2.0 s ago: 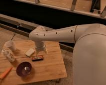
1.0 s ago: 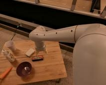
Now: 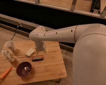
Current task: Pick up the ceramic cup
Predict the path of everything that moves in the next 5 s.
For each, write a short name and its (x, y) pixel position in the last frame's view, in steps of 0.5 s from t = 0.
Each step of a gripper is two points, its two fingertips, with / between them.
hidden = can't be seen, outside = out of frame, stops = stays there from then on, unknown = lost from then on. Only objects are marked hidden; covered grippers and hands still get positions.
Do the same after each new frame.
robot's right gripper: (37, 56)/(47, 54) (37, 56)/(47, 55) (37, 56)/(47, 55) (37, 56)/(47, 55) (37, 56)/(47, 55) (37, 56)/(47, 54) (35, 54)/(45, 52) (26, 51)/(36, 47) (18, 48)/(27, 43) (13, 45)/(22, 40) (10, 45)/(19, 40)

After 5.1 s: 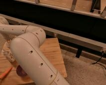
white ceramic cup: (11, 46) (11, 46) (11, 46) (11, 46) (11, 46) (11, 46) (11, 46) (12, 46) (12, 44) (14, 42) (15, 37)
robot's right gripper: (9, 45)/(19, 40) (6, 45)/(16, 40) (6, 44)/(16, 40) (8, 44)/(17, 39) (8, 45)/(17, 40) (9, 46)/(17, 42) (12, 46)/(17, 43) (13, 44)/(13, 43) (13, 42)/(14, 41) (15, 38)/(16, 37) (18, 34)/(18, 33)

